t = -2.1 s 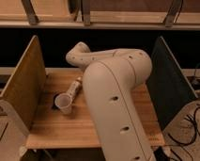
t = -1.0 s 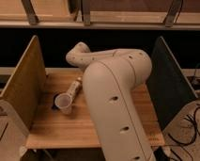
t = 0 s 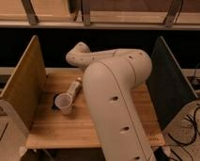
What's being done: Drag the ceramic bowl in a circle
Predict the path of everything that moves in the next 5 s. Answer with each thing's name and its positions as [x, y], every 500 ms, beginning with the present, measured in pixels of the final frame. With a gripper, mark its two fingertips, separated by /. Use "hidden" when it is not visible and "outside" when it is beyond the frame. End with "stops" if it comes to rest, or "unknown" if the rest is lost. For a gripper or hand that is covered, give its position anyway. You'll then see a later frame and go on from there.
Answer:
robot's right gripper: [98, 95]/[104, 79] [91, 88]/[95, 71] [86, 84]/[90, 67] [88, 94]/[93, 78] [86, 103]/[92, 90] [85, 104]/[90, 92] [82, 103]/[87, 90] [83, 102]/[87, 91] [85, 98]/[86, 95] [87, 95]/[87, 94] [96, 92]/[96, 91]

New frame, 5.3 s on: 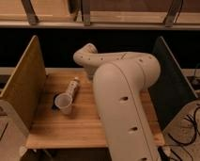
white plastic bottle: [72, 89] [72, 89] [72, 89] [70, 90] [71, 89] [71, 89] hidden hidden hidden [66, 90] [66, 90]
robot's right gripper: [100, 90]/[100, 89] [100, 88]/[100, 87] [91, 92]/[91, 91] [86, 99]/[87, 98] [93, 101]/[93, 100] [100, 93]/[101, 92] [96, 91]/[97, 90] [83, 96]/[83, 95] [86, 101]/[86, 100] [95, 97]/[96, 96] [97, 92]/[97, 91]

